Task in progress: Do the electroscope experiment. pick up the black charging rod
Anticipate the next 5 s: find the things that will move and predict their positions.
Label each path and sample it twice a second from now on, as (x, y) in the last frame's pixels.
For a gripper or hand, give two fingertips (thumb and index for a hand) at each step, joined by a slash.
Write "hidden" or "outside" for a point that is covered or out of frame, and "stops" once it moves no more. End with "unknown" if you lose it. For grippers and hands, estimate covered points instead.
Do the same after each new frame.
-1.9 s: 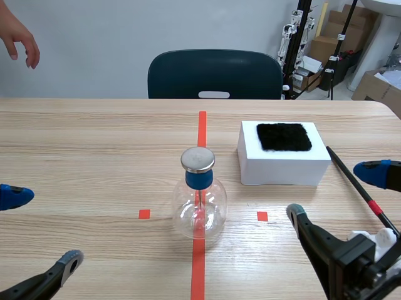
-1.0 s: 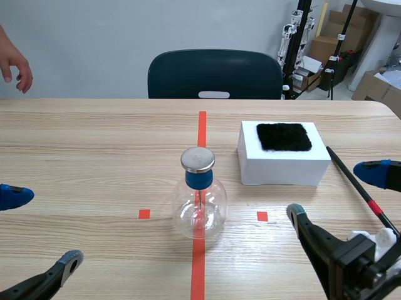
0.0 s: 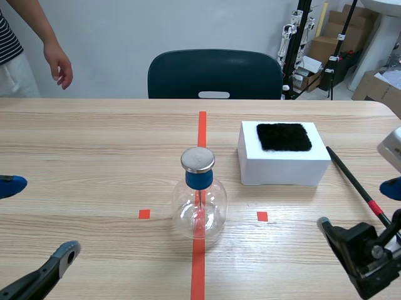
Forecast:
hand on the left: outside outside outside (28, 85)/(21, 90) (69, 85)/(61, 87) (148, 64)/(143, 65) (158, 60)/(154, 65) (199, 57)/(194, 61) (240, 54)/(234, 57) (205, 55)/(199, 62) (157, 57)/(153, 67)
hand on the right: (56, 79)/(60, 84) (53, 75)/(57, 82) (82, 68)/(85, 75) (131, 52)/(132, 59) (168, 38)/(171, 43) (272, 28)/(274, 34) (289, 49)/(291, 54) (311, 58)/(309, 66) (332, 67)/(327, 78) (325, 62)/(322, 73) (314, 55)/(313, 66)
robot's left gripper: (32, 192)/(79, 247) (13, 219)/(58, 261) (21, 213)/(53, 257) (41, 222)/(64, 279) (40, 231)/(59, 291) (45, 237)/(66, 296) (54, 237)/outside stops
robot's right gripper: (322, 221)/(380, 190) (340, 203)/(400, 179) (361, 169)/outside (358, 188)/outside (350, 209)/(399, 203) (352, 204)/outside (345, 204)/(394, 202) (342, 204)/(389, 203) (340, 204)/(386, 204) (347, 204)/(388, 204) (356, 211)/(381, 211)

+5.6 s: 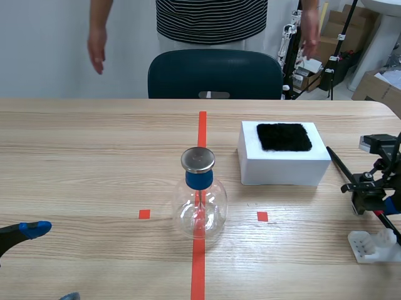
black charging rod with red band: (367, 197) (366, 201) (366, 201) (366, 199) (367, 195) (373, 184) (379, 158) (368, 134) (329, 143) (284, 173) (265, 198)
hand on the left: (103, 60)/(101, 74) (103, 63)/(99, 77) (143, 58)/(138, 66) (190, 48)/(185, 56) (234, 37)/(228, 49) (210, 28)/(204, 38) (161, 32)/(160, 42) (133, 31)/(130, 37) outside outside outside
hand on the right: (301, 47)/(304, 58) (293, 40)/(296, 49) (320, 42)/(325, 52) (350, 47)/(356, 58) (376, 54)/(382, 64) outside (303, 45)/(306, 54) (279, 50)/(284, 59) (230, 47)/(235, 55) (259, 24)/(256, 40) outside
robot's right gripper: (355, 207)/(379, 207) (363, 207)/(372, 207) (364, 207)/(371, 207) (369, 206)/(376, 206) (368, 202)/(375, 202) (379, 202)/(386, 202) outside outside (386, 158)/(393, 149) (334, 180)/(339, 170) (317, 203)/(321, 192)

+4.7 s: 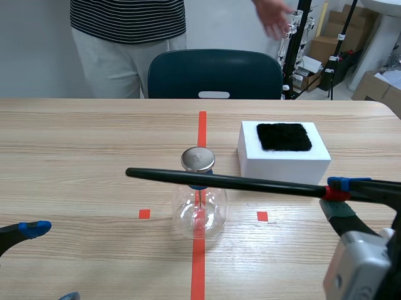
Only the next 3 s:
black charging rod with red band: (268, 186) (263, 207) stops
hand on the left: outside outside outside (36, 69)/(33, 84) (28, 68)/(26, 82) (19, 66)/(16, 78) (10, 64)/(7, 74)
hand on the right: (293, 12)/(286, 34) outside outside outside outside outside (204, 46)/(208, 52)
robot's right gripper: (323, 193)/(327, 182) (317, 213)/(320, 202) stops

